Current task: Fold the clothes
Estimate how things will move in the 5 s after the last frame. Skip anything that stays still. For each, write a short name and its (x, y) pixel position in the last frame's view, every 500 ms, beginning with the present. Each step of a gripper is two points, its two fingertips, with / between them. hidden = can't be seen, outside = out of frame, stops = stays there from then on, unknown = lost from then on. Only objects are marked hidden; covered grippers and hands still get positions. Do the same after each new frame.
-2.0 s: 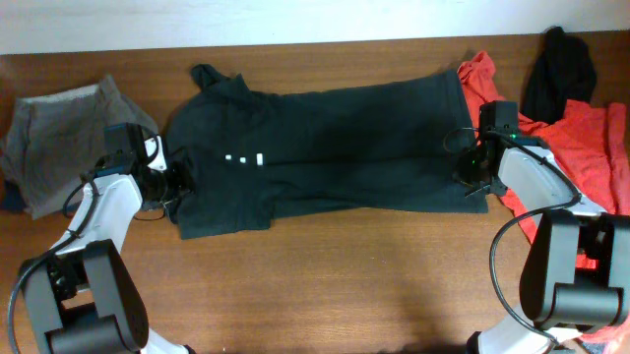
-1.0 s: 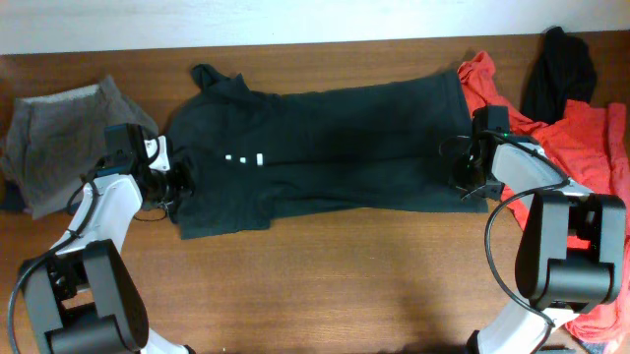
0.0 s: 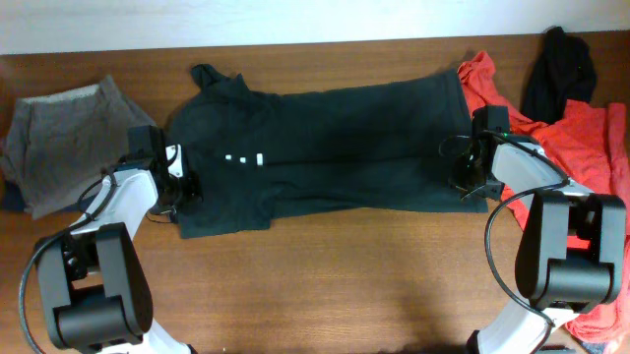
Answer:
dark green t-shirt: (317, 150) (317, 149) (317, 148) (317, 148) (317, 148) (318, 163) (317, 188) (317, 198) stops
robot's left gripper: (192, 199)/(192, 199) (188, 171)/(188, 171) (177, 142)/(188, 139) (172, 170)/(194, 162) (181, 194)/(204, 186) (187, 233)/(202, 227) (178, 265)/(188, 262) (159, 254)/(177, 246) (154, 205)/(185, 194) (163, 145)/(196, 137) (183, 131)/(211, 124)
robot's right gripper: (465, 188)/(470, 190) (465, 188)/(470, 190) (465, 188)/(470, 190) (465, 188)/(471, 190) (460, 183)/(475, 188) (458, 212)/(474, 217) (462, 240)/(479, 245) (470, 244)/(490, 252) (480, 184)/(509, 198) (468, 172)/(498, 183) (468, 173)/(498, 184)

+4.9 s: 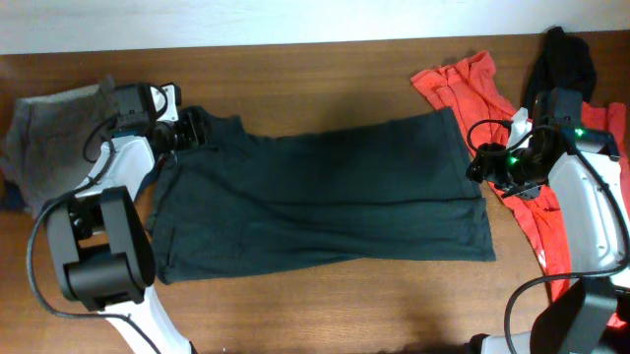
dark green t-shirt: (317, 198) (317, 198) (317, 198) (317, 198) (317, 199) (317, 199) (317, 199) (317, 199) (317, 199) (315, 213) (313, 228)
robot's left gripper: (183, 134)/(211, 126) (186, 139)/(211, 130) (190, 120)/(212, 114) (212, 122)/(214, 121) (224, 136)/(224, 136) (227, 142)/(227, 142) (227, 145)/(227, 145) (225, 145)/(225, 145) (225, 145)/(225, 145) (198, 165)/(198, 165) (198, 217)/(198, 217)
robot's right gripper: (468, 173)/(498, 184) (468, 175)/(498, 186) (468, 175)/(498, 186) (468, 171)/(498, 181) (467, 141)/(493, 148) (437, 119)/(463, 123) (433, 110)/(459, 112) (433, 114)/(453, 116) (442, 116)/(442, 116) (479, 153)/(479, 153) (491, 198)/(491, 198)

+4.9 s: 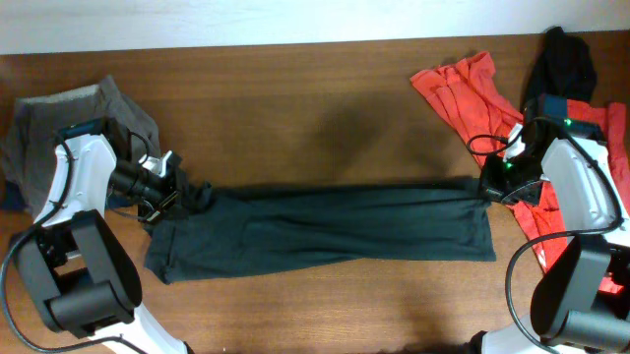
dark green t-shirt: (313, 227) (313, 230) (313, 231) (313, 231) (315, 229) (319, 227) (323, 224) (300, 227) (296, 228) stops
robot's left gripper: (203, 212)/(203, 212) (186, 233)/(186, 233) (184, 245)/(184, 245) (169, 255)/(191, 245) (149, 238)/(192, 218) (148, 238)/(192, 217) (148, 238)/(191, 217) (148, 238)/(192, 217) (148, 238)/(191, 217) (149, 238)/(193, 217) (158, 237)/(201, 213)
robot's right gripper: (486, 197)/(486, 197) (494, 197)/(494, 197) (495, 195)/(495, 195) (483, 200)/(505, 207) (467, 216)/(499, 226) (470, 221)/(471, 222) (453, 179)/(454, 179) (347, 195)/(348, 194) (336, 203)/(347, 199) (339, 193)/(348, 189) (339, 214)/(348, 210)

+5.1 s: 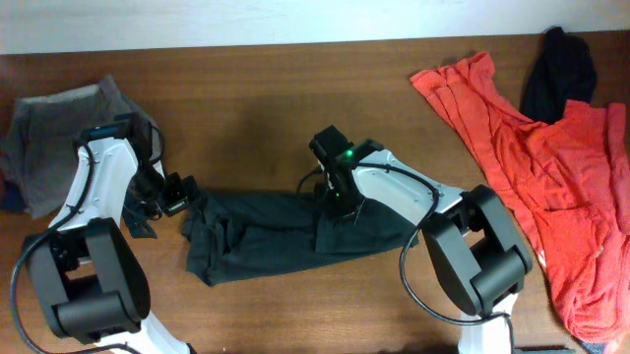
dark green t-shirt: (294, 232) (294, 232) (284, 228) (273, 224) (255, 217) (238, 210) (266, 213) (286, 215) stops
robot's left gripper: (159, 237)/(202, 213) (171, 219)/(212, 201) (193, 242)/(231, 231) (217, 238)/(217, 237) (164, 209)/(166, 209) (182, 175)/(184, 174) (273, 184)/(275, 184) (301, 203)/(306, 204) (291, 192)/(302, 194) (227, 156)/(244, 155) (233, 175)/(249, 174)
robot's right gripper: (338, 215)/(347, 212) (338, 215)/(347, 211) (338, 215)/(347, 211) (338, 215)/(347, 211) (356, 152)/(372, 148) (467, 136)/(485, 138) (488, 142)/(507, 145) (488, 143)/(507, 145) (481, 143)/(502, 145) (384, 148)/(399, 146) (301, 184)/(314, 180)

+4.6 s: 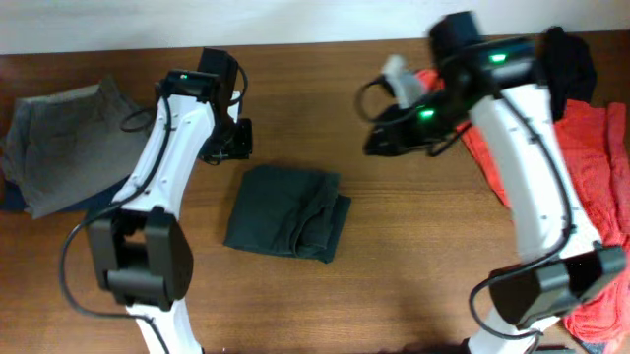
dark green t-shirt: (286, 213) (287, 214) (288, 215) (318, 215) (349, 196) (355, 194) (355, 196) (358, 196) (366, 193) (374, 189) (360, 200)
robot's left gripper: (228, 159)/(245, 158) (233, 176)/(249, 175) (233, 176)/(249, 175) (231, 186)/(245, 185) (233, 180)/(245, 179) (263, 120)/(280, 119) (296, 153)/(311, 155) (289, 201)/(297, 202) (294, 195)/(301, 196) (252, 175)/(271, 174) (252, 177)/(272, 176)
robot's right gripper: (358, 153)/(372, 150) (297, 191)/(310, 188) (314, 228)/(328, 225) (348, 237)/(362, 233) (390, 192)/(405, 186) (369, 170)/(390, 166) (359, 206)/(378, 203) (384, 207)/(403, 202) (403, 168)/(431, 161) (424, 148)/(430, 148) (405, 159)/(415, 159)

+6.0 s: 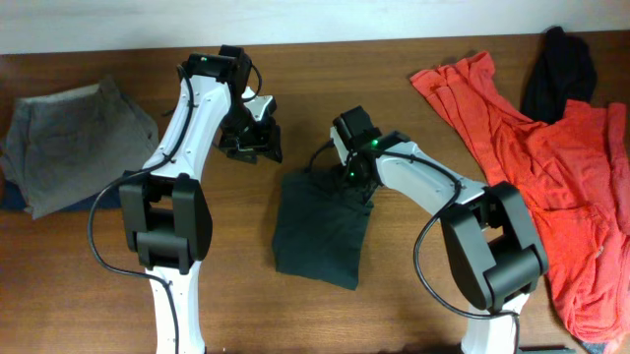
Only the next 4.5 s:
dark green t-shirt: (323, 227) (326, 228) (328, 230) (331, 231) (243, 171) (135, 134) (88, 122) (76, 131) (69, 141) (69, 141)
robot's left gripper: (259, 161)/(282, 160) (273, 183)/(294, 180) (300, 198)/(318, 193) (319, 204)/(320, 203) (222, 146)/(225, 146) (114, 112)/(118, 112) (45, 99)/(50, 98) (3, 110)/(44, 99) outside/(60, 44) (166, 93)/(218, 96)
robot's right gripper: (344, 184)/(355, 180) (350, 184)/(362, 179) (351, 184)/(362, 179) (357, 187)/(367, 183) (430, 118)/(445, 116) (479, 130)/(495, 129) (481, 132)/(498, 131) (481, 134)/(498, 133) (472, 137)/(506, 135) (443, 115)/(445, 114)

